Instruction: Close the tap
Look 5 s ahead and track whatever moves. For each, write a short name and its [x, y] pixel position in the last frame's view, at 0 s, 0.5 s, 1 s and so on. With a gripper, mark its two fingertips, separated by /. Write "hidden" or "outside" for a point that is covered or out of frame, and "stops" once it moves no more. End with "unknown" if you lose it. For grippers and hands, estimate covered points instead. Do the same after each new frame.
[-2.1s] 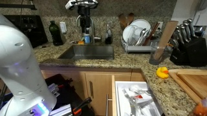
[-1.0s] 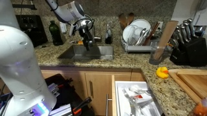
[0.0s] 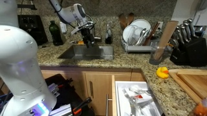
gripper: [93, 46]/[88, 48] [94, 49]/[87, 51] [95, 47]/[89, 54] [100, 37]/[96, 46] [100, 37]/[96, 45] [98, 40]/[95, 48] [102, 33]/[102, 42] [100, 34]/[100, 42] [99, 34]/[100, 42] [100, 33]/[101, 41] [90, 23]/[91, 31]

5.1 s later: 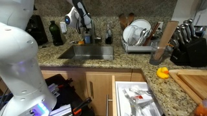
gripper: [89, 21]/[90, 29] [90, 23]/[90, 31] [90, 19]/[89, 27] [96, 24]/[94, 31] [97, 25]/[97, 32] [97, 25]/[97, 33] [104, 30]/[102, 37] [105, 30]/[104, 37] [103, 30]/[103, 37] stops

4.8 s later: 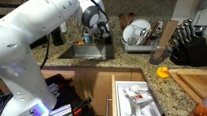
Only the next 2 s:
gripper: [102, 30]/[102, 37] [101, 28]/[101, 35] [101, 26]/[101, 33] [102, 26]/[100, 32] [98, 23]/[95, 29]

